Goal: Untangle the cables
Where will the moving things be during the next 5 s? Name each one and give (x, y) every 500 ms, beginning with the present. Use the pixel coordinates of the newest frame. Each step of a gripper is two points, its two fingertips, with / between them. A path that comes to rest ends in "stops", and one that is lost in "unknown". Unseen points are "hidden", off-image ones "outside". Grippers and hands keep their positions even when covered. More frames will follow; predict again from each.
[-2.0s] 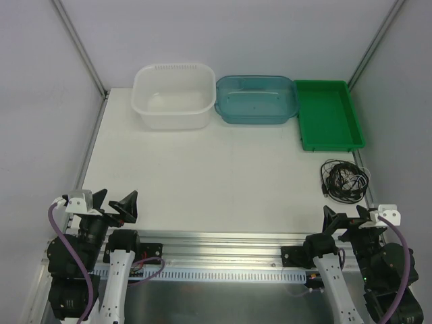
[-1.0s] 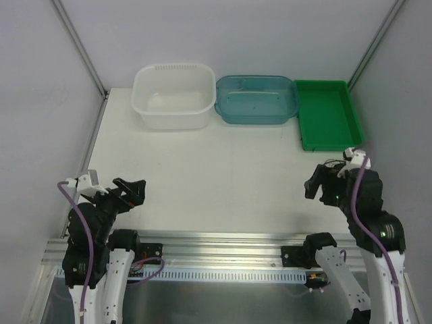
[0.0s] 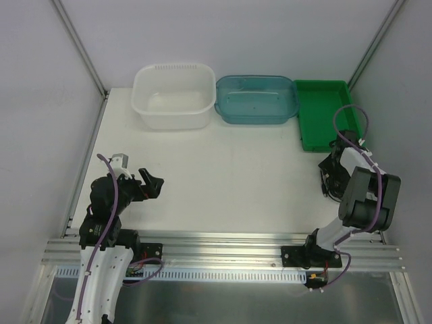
black cable: (343, 182) (331, 182) (251, 178) (209, 201) (208, 199) (211, 198) (214, 197) (217, 196) (219, 191) (219, 188) (218, 193)
tangle of black cables and thin wires: (344, 181) (332, 182) (252, 178) (209, 199) (209, 197) (212, 196) (215, 196) (219, 195) (219, 190) (220, 188) (219, 194)
robot's left gripper: (141, 181)/(162, 179) (142, 180)/(163, 179) (145, 180)/(166, 180) (151, 182)/(171, 182) (174, 202)/(192, 199) (179, 207)/(195, 205) (186, 207)/(195, 206) (189, 198)/(190, 198) (169, 170)/(170, 170) (174, 173)/(174, 173) (180, 189)/(181, 189)
robot's right gripper: (326, 174)/(341, 189) (319, 179)/(320, 180) (241, 182)/(243, 181) (208, 211)/(221, 196) (223, 199)/(240, 191) (226, 193)/(237, 192) (231, 193)/(232, 193) (245, 190)/(246, 190) (279, 176)/(279, 177) (264, 182)/(281, 182) (223, 192)/(238, 188)

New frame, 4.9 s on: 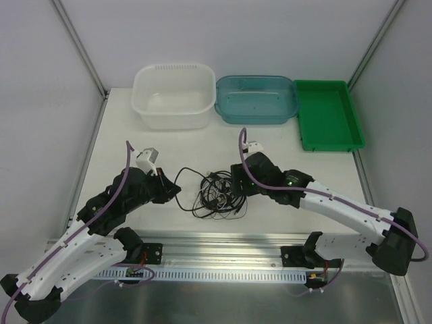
black cable: (217, 193) (219, 194) (245, 175) (263, 169) (248, 189) (242, 196) (242, 197) (243, 191) (250, 154) (246, 162) (236, 184)
tangle of black cables and thin wires: (218, 194) (220, 195) (241, 178) (256, 171) (242, 191) (237, 198) (237, 198) (238, 193) (241, 159) (240, 164) (232, 184)
robot's left gripper: (179, 187)/(180, 187) (180, 190)/(181, 190) (167, 177)/(167, 176) (156, 162)/(156, 162) (156, 181)/(157, 181) (160, 185)/(161, 185) (160, 184)/(161, 184) (160, 184)/(160, 184) (155, 179)/(156, 179) (139, 180)/(140, 180) (139, 182)/(140, 182)
robot's right gripper: (231, 187)/(247, 183) (222, 197)/(225, 197) (255, 169)/(256, 169) (285, 165)/(285, 165) (272, 182)/(286, 181) (248, 196)/(260, 190) (232, 210)/(240, 199) (234, 205)/(235, 203) (254, 145)/(254, 145) (284, 153)/(285, 153) (277, 157)/(284, 157)

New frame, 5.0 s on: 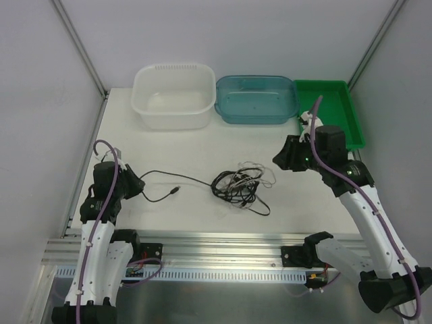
black cable: (235, 187) (228, 199) (228, 199) (229, 196) (231, 177) (230, 163) (222, 166) (210, 187) (215, 191) (212, 189) (209, 186)
tangle of black cables and thin wires: (231, 187) (223, 198) (223, 198) (224, 197) (217, 184) (206, 173) (186, 172) (187, 184) (202, 189) (199, 187) (195, 185)
robot's left gripper: (141, 183)/(143, 182) (160, 187)/(174, 181) (193, 195)/(210, 193) (220, 192)/(236, 192) (223, 190)/(224, 190) (194, 171)/(194, 170) (166, 170)/(167, 170) (175, 180)/(176, 180) (193, 188)/(194, 189) (191, 186)/(192, 186) (187, 181)/(188, 182)
robot's right gripper: (273, 160)/(282, 159) (260, 190)/(273, 187) (244, 189)/(252, 188) (245, 189)/(245, 189) (254, 168)/(254, 168) (293, 141)/(293, 141) (305, 162)/(305, 162) (278, 192)/(292, 191) (230, 175)/(241, 171) (217, 180)/(220, 179) (215, 182)/(221, 180)

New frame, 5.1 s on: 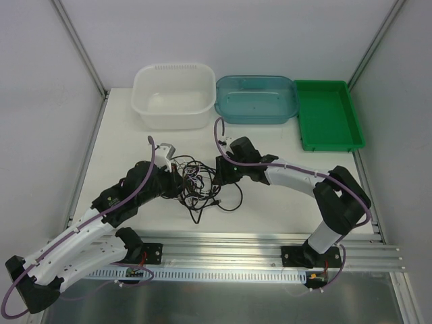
black cable: (208, 185) (216, 168) (241, 165) (237, 182) (228, 190) (217, 193) (222, 189) (255, 175) (287, 161) (292, 154) (300, 148)
tangle of black cables and thin wires: (194, 184) (199, 171) (193, 169) (186, 179) (183, 185) (182, 186) (177, 185) (164, 179) (152, 173) (159, 176) (173, 183)
robot's left gripper: (187, 181)/(188, 182) (172, 172)/(173, 172) (166, 170)/(167, 170) (165, 187)/(166, 187) (163, 188)/(164, 188) (164, 185)/(165, 185) (164, 185)/(165, 184) (157, 175)/(158, 174) (132, 167)/(134, 167) (149, 178)/(151, 177) (165, 188)/(184, 186)
robot's right gripper: (213, 183)/(218, 181) (249, 158)/(250, 158) (291, 159)/(292, 159) (302, 145)/(303, 145) (287, 192)/(292, 193) (240, 196)/(251, 189) (213, 220)/(218, 208) (216, 215)/(216, 214) (259, 192)/(259, 192) (283, 161)/(283, 161) (284, 145)/(284, 145)

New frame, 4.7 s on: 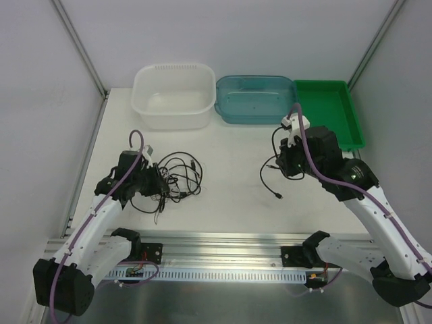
black cable: (280, 165) (317, 133) (340, 110) (327, 118) (322, 122) stops
tangle of black cables and thin wires: (173, 182) (172, 184) (172, 186) (172, 186) (172, 186) (172, 186) (172, 186) (172, 186) (189, 165) (211, 153) (218, 172)
robot's left gripper: (165, 188)/(169, 187) (158, 163)/(181, 162) (137, 170)/(162, 168) (136, 168)/(161, 166) (137, 169)/(162, 166) (147, 172)/(170, 170) (154, 178)/(171, 176) (164, 182)/(170, 181) (167, 182)/(168, 182) (164, 181)/(165, 181) (158, 177)/(175, 175)
robot's right gripper: (278, 160)/(278, 160) (302, 128)/(302, 128) (329, 104)/(329, 104) (313, 110)/(313, 110) (305, 111)/(320, 112) (238, 131)/(257, 128) (192, 169)/(202, 166) (182, 165)/(185, 164) (201, 134)/(201, 134) (262, 118)/(262, 118) (261, 144)/(261, 144)

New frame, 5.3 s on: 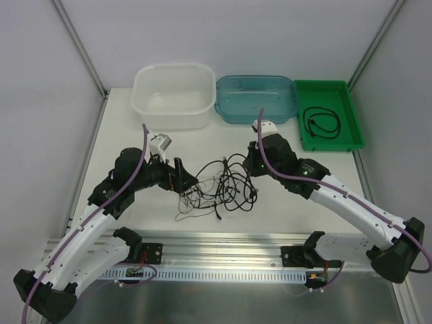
tangle of black cables and thin wires: (220, 188) (214, 187) (210, 185) (212, 181) (217, 177) (217, 170) (218, 178) (214, 186) (211, 188) (206, 184) (193, 177)
robot's left gripper: (181, 172)/(197, 179) (216, 184)/(227, 191) (198, 176)/(199, 176) (174, 170)/(175, 170) (173, 166)/(174, 166) (173, 168)/(183, 170) (180, 180)/(198, 183) (192, 160)/(210, 165) (214, 162)/(215, 162) (184, 122)/(185, 122) (167, 126)/(168, 126)
robot's right gripper: (245, 163)/(245, 163) (233, 165)/(233, 165) (258, 150)/(258, 150) (274, 153)/(274, 153) (282, 149)/(282, 149) (277, 127)/(277, 127) (254, 150)/(254, 150) (247, 156)/(247, 156) (245, 161)/(245, 161) (244, 182)/(254, 173) (241, 183)/(252, 173)

